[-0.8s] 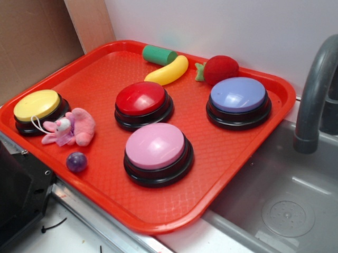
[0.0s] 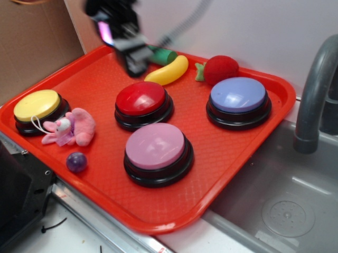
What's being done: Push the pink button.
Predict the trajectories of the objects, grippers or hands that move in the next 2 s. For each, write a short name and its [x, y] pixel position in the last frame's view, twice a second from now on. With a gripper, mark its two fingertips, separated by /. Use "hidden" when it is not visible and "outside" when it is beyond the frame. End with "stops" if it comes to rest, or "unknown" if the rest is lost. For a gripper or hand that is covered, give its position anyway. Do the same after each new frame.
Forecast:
robot's right gripper: [115, 46]/[133, 68] [173, 134]/[164, 173] [170, 135]/[162, 171] [166, 108]/[158, 146] [142, 81]/[138, 113]

